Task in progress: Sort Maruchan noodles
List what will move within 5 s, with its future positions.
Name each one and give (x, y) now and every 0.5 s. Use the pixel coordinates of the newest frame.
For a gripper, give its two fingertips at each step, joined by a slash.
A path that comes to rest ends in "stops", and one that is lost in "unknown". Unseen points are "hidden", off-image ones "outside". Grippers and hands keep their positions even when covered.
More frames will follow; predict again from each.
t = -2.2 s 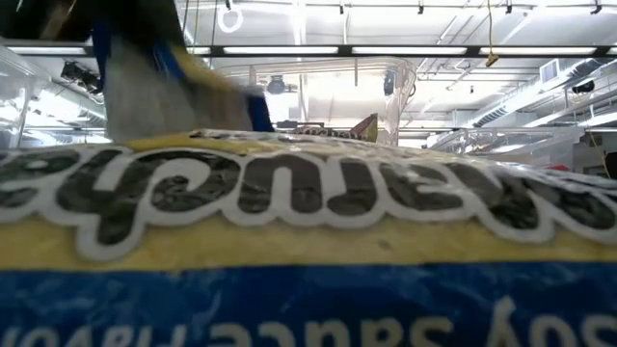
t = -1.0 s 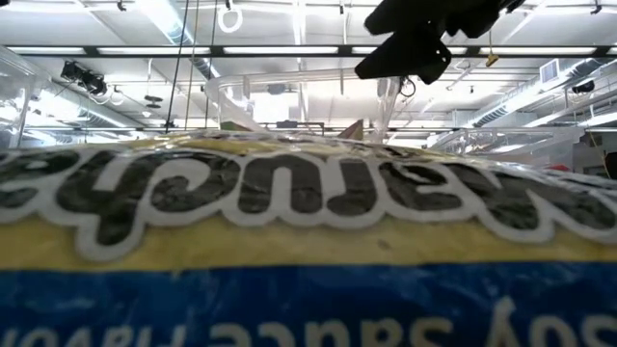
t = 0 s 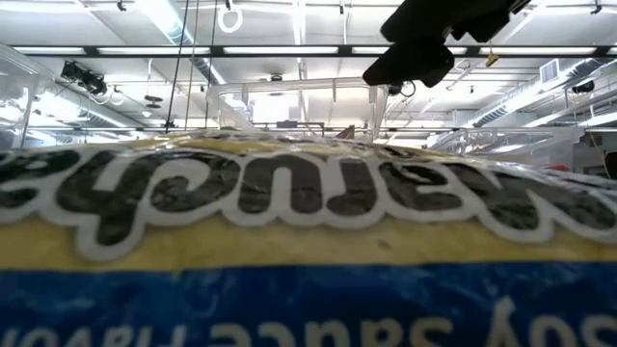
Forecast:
blue soy sauce ramen packet: hidden (0, 159) (0, 165) (1, 172) (2, 177) (2, 177) (2, 177) hidden hidden (2, 177) (2, 177)
blue soy sauce ramen packet: (308, 251) (308, 251) (308, 251) (308, 251) (308, 251) (308, 251) (309, 251) (312, 252) (249, 247) (152, 238) (152, 238)
robot's left gripper: outside outside outside outside outside outside outside outside (110, 240)/(44, 262) (98, 111)/(92, 113) (137, 123)/(129, 112)
robot's right gripper: (387, 38)/(368, 81) outside/(429, 45) outside/(453, 32) outside/(466, 25) outside/(451, 10) outside outside outside/(458, 2) outside outside outside

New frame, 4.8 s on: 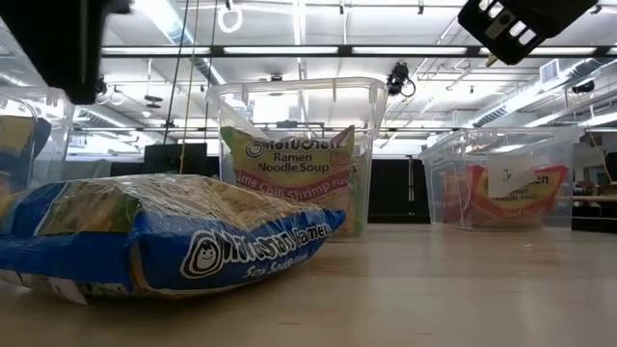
blue soy sauce ramen packet: (2, 177) (2, 177) (2, 177) (2, 177) (2, 177) (2, 177) (2, 177) (2, 177) (5, 179) (37, 183) (37, 183)
blue soy sauce ramen packet: (152, 238) (152, 238) (152, 238) (151, 224) (152, 183) (169, 116) hidden hidden (0, 159) (0, 140) (0, 159)
clear plastic bin: (5, 137) (5, 137) (5, 137) (5, 137) (5, 137) (5, 137) (5, 137) (5, 137) (5, 137) (24, 140) (24, 140)
robot's left gripper: (90, 110)/(77, 102) (170, 149)/(175, 135) (141, 208)/(147, 196) (110, 269)/(118, 256) (158, 260)/(158, 259) (171, 59)/(171, 57) outside outside outside outside outside
robot's right gripper: outside outside outside outside outside outside outside/(536, 23) outside/(466, 55) outside/(447, 62) (390, 56)/(368, 90) outside/(359, 30)

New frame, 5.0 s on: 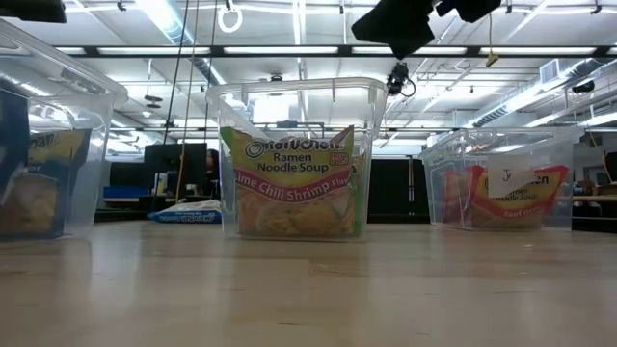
blue soy sauce ramen packet: (191, 212) (191, 212) (191, 212) (191, 212) (191, 212) (191, 212) (192, 212) (194, 212) (197, 141) (201, 71) (204, 0)
robot's left gripper: outside outside (162, 49)/(153, 46) (212, 136)/(215, 137) (209, 180)/(216, 181) (195, 188)/(208, 198) (192, 195)/(205, 203) (188, 210)/(200, 219) (176, 183)/(176, 184) (161, 66)/(162, 65) outside
robot's right gripper: outside/(359, 30) outside/(367, 31) (472, 23)/(420, 61) outside/(484, 43) (599, 5)/(512, 60) (539, 33)/(479, 75) (528, 39)/(472, 81) (534, 38)/(476, 81) (525, 42)/(469, 81) (476, 61)/(438, 90) outside

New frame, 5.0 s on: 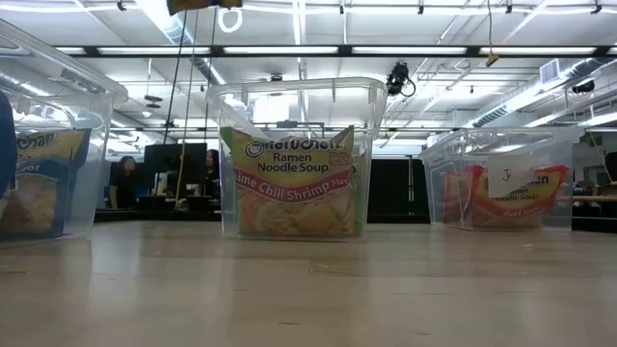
blue soy sauce ramen packet: (204, 0) hidden hidden hidden hidden (304, 21) (307, 67) (306, 69) (306, 70) hidden hidden
robot's left gripper: outside outside outside outside outside (250, 18)/outside (275, 30)/(270, 1) (307, 78)/(305, 67) (293, 61)/(291, 59) outside outside
robot's right gripper: outside outside outside outside outside (308, 19)/(310, 24) (315, 68)/(316, 70) (313, 68)/(315, 70) (313, 40)/(315, 42) outside outside/(365, 11)

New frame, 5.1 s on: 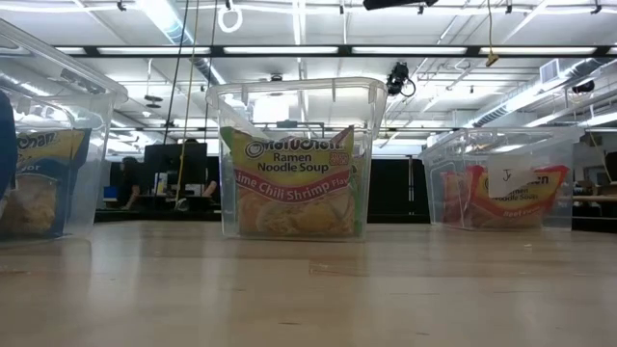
blue soy sauce ramen packet: (37, 183) (48, 183) (70, 182) (68, 181) (53, 181) stops
blue soy sauce ramen packet: (0, 169) (0, 168) (32, 171) (40, 175) (23, 176) stops
blue soy sauce ramen packet: hidden (0, 159) (19, 163) (18, 169) (0, 176) (0, 178) stops
clear plastic bin: (24, 140) (30, 138) (46, 137) (45, 138) (34, 139) stops
clear plastic bin: (297, 158) (297, 158) (297, 158) (297, 158) (297, 158) (297, 158) (297, 158) (289, 156) (270, 152) (251, 147) (240, 145)
lime chili shrimp ramen packet: (291, 183) (291, 183) (291, 183) (291, 183) (291, 183) (291, 183) (291, 183) (281, 182) (257, 180) (232, 179) (217, 177)
robot's left gripper: outside outside (30, 148)/(19, 150) (3, 156)/outside outside (132, 40)/(125, 37) (217, 75)/(217, 76) (239, 131)/(244, 131) (257, 160)/(259, 164) (261, 175)/(263, 179) (274, 183)/(285, 181)
robot's right gripper: outside/(367, 9) outside/(367, 7) (377, 21)/(376, 32) (376, 22)/(375, 35) (378, 16)/(375, 32) (397, 59)/(393, 65) (393, 131)/(391, 123) (365, 150)/(367, 145) (363, 122)/(357, 125) (379, 56)/(370, 67) (379, 56)/(371, 69)

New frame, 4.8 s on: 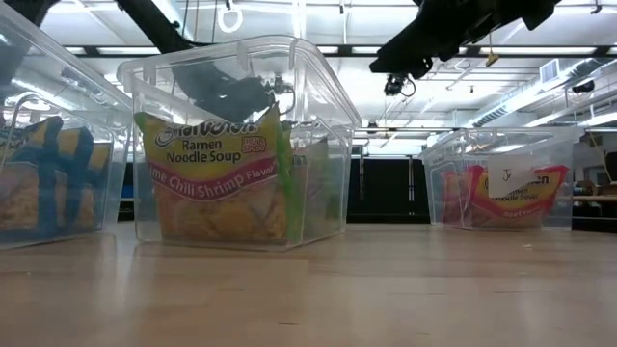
blue soy sauce ramen packet: hidden hidden hidden hidden (304, 26) hidden (328, 40) (327, 38) (336, 51) (354, 74) (355, 82)
robot's left gripper: (268, 188)/(275, 189) (269, 201)/(283, 198) (266, 209)/(279, 207) (271, 196)/(271, 196) (290, 59)/(290, 59) outside (326, 16)/(326, 16) (330, 26)/(330, 25) (329, 27)/(326, 21) outside (327, 41)/(326, 34)
robot's right gripper: (379, 56)/(372, 69) (380, 62)/(373, 75) (397, 79)/(388, 91) (390, 90)/(385, 93) (363, 47)/(363, 41) outside (354, 36)/(352, 2) (342, 42)/(342, 15) (341, 22)/(342, 21) (368, 23)/(369, 24) (358, 72)/(359, 72)

